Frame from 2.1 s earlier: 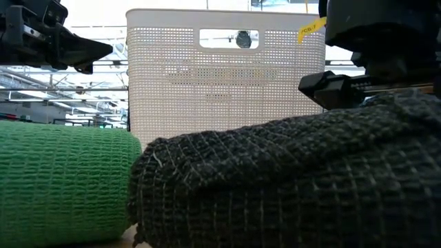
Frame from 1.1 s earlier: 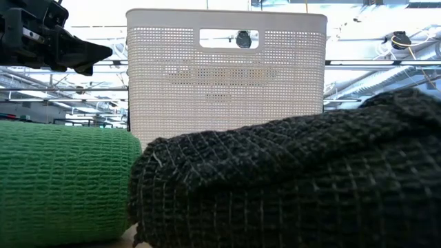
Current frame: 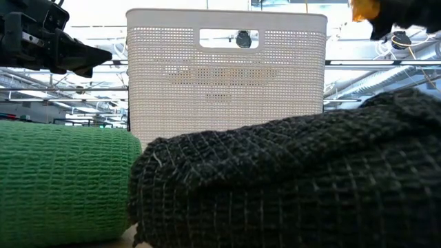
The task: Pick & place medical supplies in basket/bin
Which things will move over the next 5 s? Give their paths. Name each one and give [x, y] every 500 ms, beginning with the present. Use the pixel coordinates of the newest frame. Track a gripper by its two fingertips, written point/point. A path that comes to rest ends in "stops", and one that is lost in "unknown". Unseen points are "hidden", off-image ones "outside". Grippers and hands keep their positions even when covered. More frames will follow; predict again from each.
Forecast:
amber pill bottle with white cap: [364, 3] [361, 7] hidden [227, 32] hidden hidden hidden hidden hidden hidden hidden
robot's right gripper: [362, 5]/[353, 15] [356, 21]/[350, 30] outside [231, 8]/[232, 14] [226, 86]/[224, 91] [222, 120]/[221, 123] [215, 117]/[217, 118] [218, 150]/[218, 148] [216, 129]/[216, 126] [218, 169]/[217, 165] [222, 162]/[221, 155]

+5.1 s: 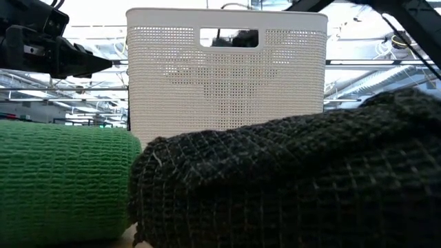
robot's left gripper: [112, 66]/[111, 65] [112, 65]/[110, 65] [111, 66]/[109, 65] [111, 66]/[109, 65] [111, 67]/[109, 66] [110, 68]/[109, 68] [105, 58]/[103, 57] [77, 38]/[74, 36] outside outside outside
robot's right gripper: [220, 152]/[220, 145] [222, 83]/[223, 84] [276, 17]/[276, 17] [329, 27]/[329, 27] [339, 35]/[339, 35] [344, 47]/[344, 47] [344, 50]/[344, 50] [345, 49]/[345, 49] [354, 45]/[354, 45] stops

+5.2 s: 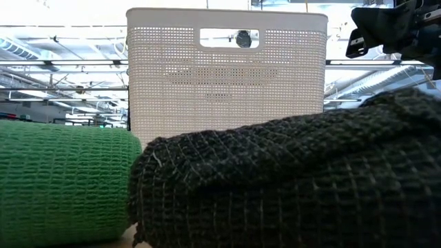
green bandage roll: [59, 183] [57, 184] [56, 186] [54, 186] [50, 168] [47, 163] [53, 163] [50, 2] hidden [110, 20] [104, 28]
robot's left gripper: outside [38, 77]/outside [8, 198]/outside outside [55, 114]/[1, 56] [29, 177]/outside [24, 203]/outside [85, 11]/[76, 4] outside [122, 25]/[120, 23] [116, 34]/[114, 32]
robot's right gripper: [353, 43]/[353, 43] [353, 43]/[353, 43] [353, 43]/[353, 43] [353, 44]/[353, 44] [353, 44]/[353, 44] [353, 43]/[353, 43] [353, 46]/[353, 46] [353, 45]/[353, 45] [353, 46]/[353, 46] [348, 50]/[348, 50] [348, 47]/[348, 47]

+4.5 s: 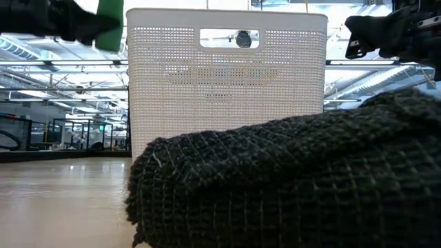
green bandage roll: [110, 20] [104, 28] hidden hidden hidden hidden hidden hidden hidden hidden hidden
robot's left gripper: [122, 25]/[120, 23] [116, 34]/[114, 32] outside [214, 11]/[215, 8] [242, 98]/[243, 96] [236, 104]/[237, 103] [240, 119]/[239, 120] [237, 151]/[236, 153] [234, 140]/[232, 142] [235, 100]/[232, 104] [189, 15]/[189, 14]
robot's right gripper: [348, 50]/[348, 50] [348, 47]/[348, 47] [348, 46]/[348, 46] [349, 40]/[349, 40] [348, 47]/[348, 47] [348, 50]/[348, 50] [348, 50]/[348, 50] [347, 55]/[347, 55] stops

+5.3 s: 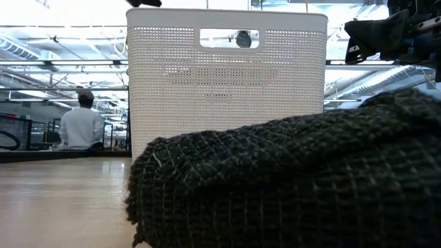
robot's left gripper: [161, 6]/[160, 6] [132, 31]/[132, 31] [124, 55]/[124, 55] [120, 55]/[120, 54] [120, 53]/[120, 53] [119, 57]/[119, 56] [120, 49]/[120, 49] stops
robot's right gripper: [347, 55]/[347, 55] [347, 55]/[347, 55] [347, 53]/[347, 53] [349, 43]/[349, 43] outside outside outside [290, 44]/[289, 45] [356, 90]/[327, 119] [374, 181]/[338, 190] [332, 231]/[312, 227]

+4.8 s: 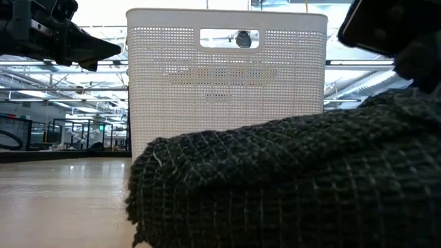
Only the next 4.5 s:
red-orange medicine bottle: hidden hidden [271, 118] hidden hidden hidden hidden [338, 5] [262, 20] hidden
robot's left gripper: [120, 49]/[120, 48] [120, 49]/[120, 48] [120, 49]/[120, 48] [120, 49]/[120, 48] [119, 56]/[119, 56] [120, 53]/[119, 52] [121, 53]/[120, 53] [122, 55]/[121, 54] [120, 62]/[120, 62] [120, 66]/[119, 66]
robot's right gripper: [361, 244]/[329, 237] [331, 233]/[312, 228] [327, 213]/[314, 210] outside outside outside [367, 5]/[359, 13] outside/[340, 6] [262, 10]/[264, 14] [224, 81]/[226, 82]

